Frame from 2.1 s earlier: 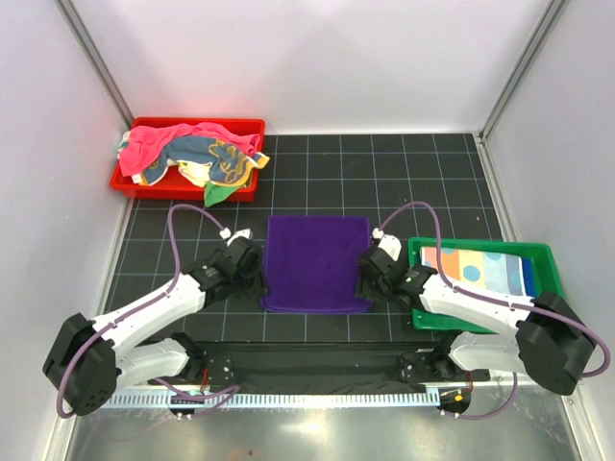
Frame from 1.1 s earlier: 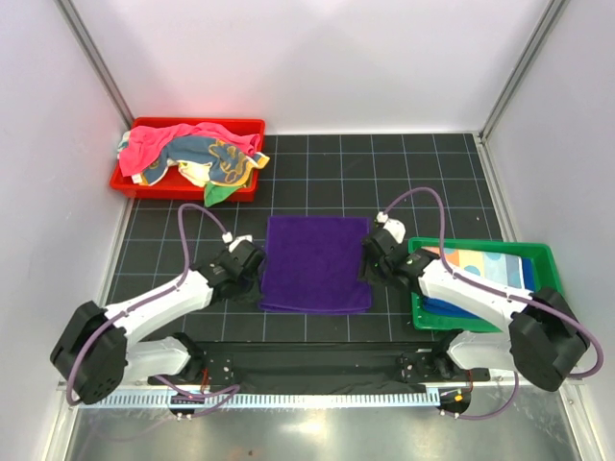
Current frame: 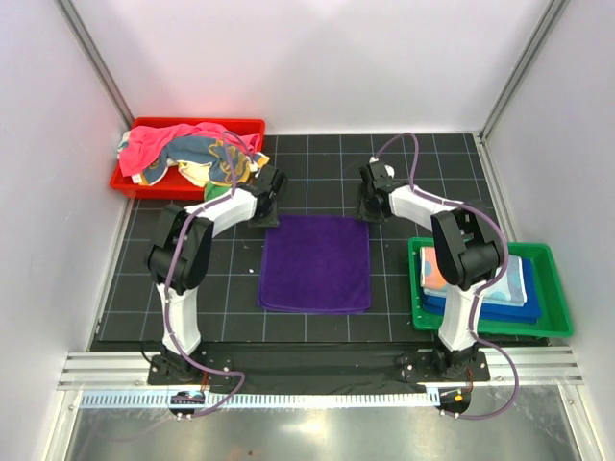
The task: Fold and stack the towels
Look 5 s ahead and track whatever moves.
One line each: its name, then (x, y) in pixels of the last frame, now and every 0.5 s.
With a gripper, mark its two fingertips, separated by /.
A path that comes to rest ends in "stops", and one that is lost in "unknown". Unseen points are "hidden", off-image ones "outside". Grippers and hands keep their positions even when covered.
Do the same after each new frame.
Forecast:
purple towel: (316, 264) (314, 262) (314, 262) (314, 262) (314, 261) (316, 256) (317, 244) (316, 246) (315, 257) (314, 262) (314, 264)
left gripper: (278, 226)/(252, 227) (277, 222)/(262, 223) (280, 219)/(272, 221) (280, 218)/(273, 220) (280, 215)/(275, 217) (282, 210)/(277, 212) (280, 200)/(276, 203) (276, 208)/(273, 211) (270, 228)/(267, 231) (265, 244)/(263, 248) (264, 253)/(261, 257)
right gripper: (359, 218)/(380, 222) (361, 217)/(376, 221) (361, 217)/(375, 221) (361, 217)/(373, 220) (361, 217)/(368, 219) (363, 212)/(369, 214) (367, 203)/(372, 205) (369, 217)/(372, 221) (364, 243)/(367, 247) (366, 258)/(369, 262) (368, 269)/(371, 273)

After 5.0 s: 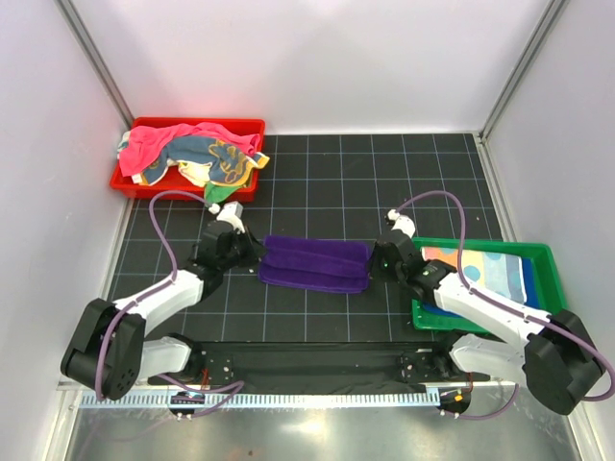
purple towel: (314, 264) (315, 265) (315, 265) (315, 265) (315, 265) (315, 266) (315, 266) (314, 262) (315, 249) (315, 255) (315, 258)
left gripper: (264, 254)/(261, 257) (263, 249)/(254, 261) (270, 254)/(262, 262) (268, 267)/(258, 275) (266, 275)/(257, 282) (266, 277)/(259, 283) (264, 276)/(261, 280) (268, 230)/(265, 234) (268, 203)/(265, 205) (267, 221)/(264, 224) (265, 239)/(262, 242)
right gripper: (368, 269)/(371, 273) (371, 272)/(376, 282) (364, 275)/(373, 283) (364, 284)/(375, 292) (364, 289)/(374, 297) (362, 291)/(372, 299) (366, 292)/(369, 296) (364, 254)/(367, 258) (366, 217)/(369, 221) (369, 239)/(372, 242) (370, 254)/(373, 258)

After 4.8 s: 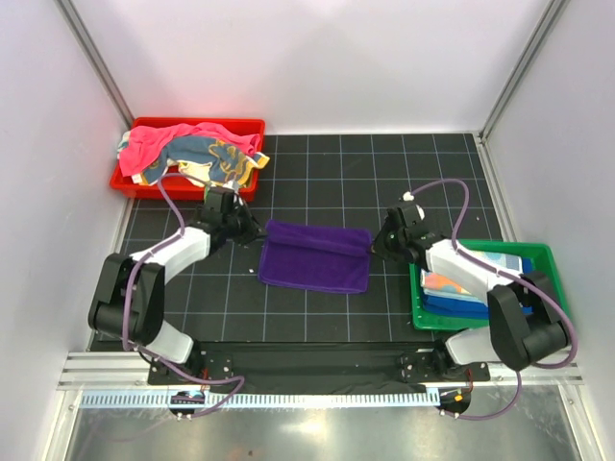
left gripper: (266, 233)/(263, 236) (262, 248)/(260, 251) (261, 258)/(259, 261) (261, 266)/(259, 270) (261, 267)/(251, 275) (274, 257)/(265, 264) (268, 267)/(259, 275) (289, 255)/(281, 262) (390, 249)/(385, 257) (424, 258)/(418, 270) (424, 263)/(416, 276)
right gripper: (371, 249)/(374, 253) (369, 264)/(372, 268) (370, 273)/(373, 276) (371, 280)/(374, 284) (371, 284)/(379, 292) (366, 276)/(376, 283) (372, 290)/(381, 297) (381, 255)/(390, 267) (433, 252)/(444, 274) (450, 264)/(462, 289) (452, 266)/(464, 292)

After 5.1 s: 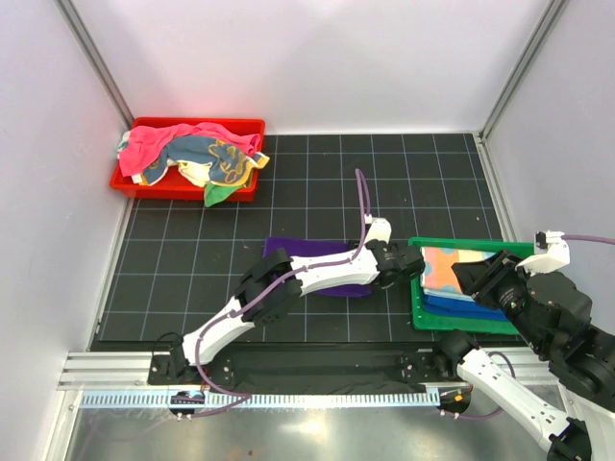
purple towel: (317, 267) (317, 267) (317, 267) (317, 267) (317, 267) (317, 267) (322, 267) (368, 268) (412, 268) (442, 264) (452, 264)
left gripper: (424, 263)/(415, 277) (419, 263)/(412, 275) (416, 262)/(410, 272) (416, 258)/(411, 267) (419, 260)/(414, 270) (414, 260)/(411, 267) (414, 258)/(411, 264) (429, 254)/(426, 261) (451, 250)/(448, 257) (485, 247)/(482, 252) (495, 247)/(492, 252)
right gripper: (452, 266)/(464, 292) (451, 266)/(464, 292) (451, 266)/(463, 292) (451, 266)/(463, 292) (451, 266)/(463, 292) (449, 266)/(461, 292) (452, 267)/(465, 294) (490, 281)/(505, 316) (523, 295)/(540, 338) (536, 305)/(554, 353) (538, 306)/(554, 354)

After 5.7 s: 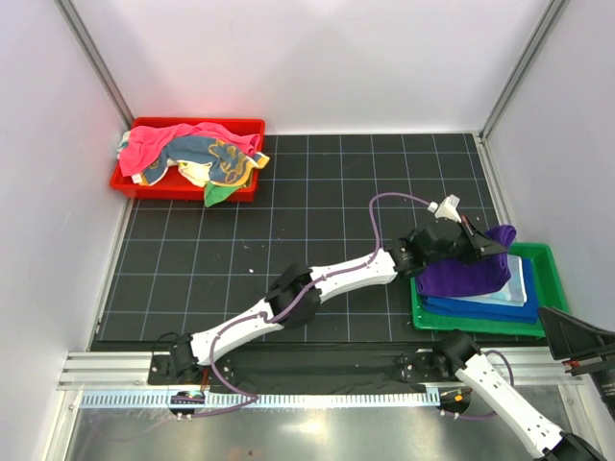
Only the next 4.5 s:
purple towel: (465, 264) (468, 266) (468, 268) (467, 269) (476, 275) stops
left gripper: (507, 248)/(504, 252) (512, 252)/(509, 255) (511, 254)/(509, 258) (509, 256)/(507, 260) (509, 256)/(500, 265) (504, 262)/(493, 270) (485, 246)/(476, 252) (396, 234)/(390, 242) (300, 227)/(293, 240) (268, 238)/(258, 252)
right gripper: (539, 307)/(554, 356) (538, 308)/(554, 357) (539, 309)/(555, 358) (541, 309)/(556, 359) (538, 308)/(552, 357) (532, 306)/(546, 353) (514, 299)/(528, 343) (450, 268)/(460, 294) (392, 246)/(398, 261) (357, 243)/(358, 255)

